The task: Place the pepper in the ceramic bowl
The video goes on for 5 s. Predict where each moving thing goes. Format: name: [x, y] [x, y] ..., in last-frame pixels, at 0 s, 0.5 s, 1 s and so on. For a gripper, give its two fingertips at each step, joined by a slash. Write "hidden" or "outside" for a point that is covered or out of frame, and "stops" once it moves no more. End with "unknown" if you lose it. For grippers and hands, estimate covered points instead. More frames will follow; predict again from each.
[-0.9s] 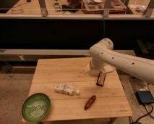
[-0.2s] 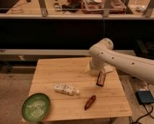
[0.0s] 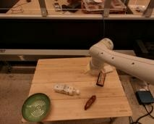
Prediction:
dark red pepper: [90, 103] [90, 103] [90, 103] [90, 103] [90, 103] [90, 103] [90, 103] [91, 103] [91, 103] [89, 104] [86, 102]
robot's right gripper: [102, 71]/[85, 73] [102, 71]/[85, 73] [102, 71]/[85, 73] [102, 72]/[85, 74] [105, 81]/[87, 82] [101, 90]/[84, 90] [100, 96]/[84, 95] [100, 99]/[83, 98] [96, 101]/[85, 100] [93, 100]/[85, 100] [89, 99]/[82, 99]

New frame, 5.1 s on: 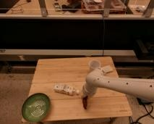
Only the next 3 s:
dark red pepper: [85, 101] [65, 92] [56, 96] [47, 101] [40, 106] [35, 107] [34, 110]
robot's right gripper: [88, 97]/[80, 97] [68, 88]/[61, 88] [53, 96]/[45, 99] [48, 96]/[41, 100] [39, 102]/[31, 107] [36, 102]/[26, 110] [37, 99]/[22, 110]

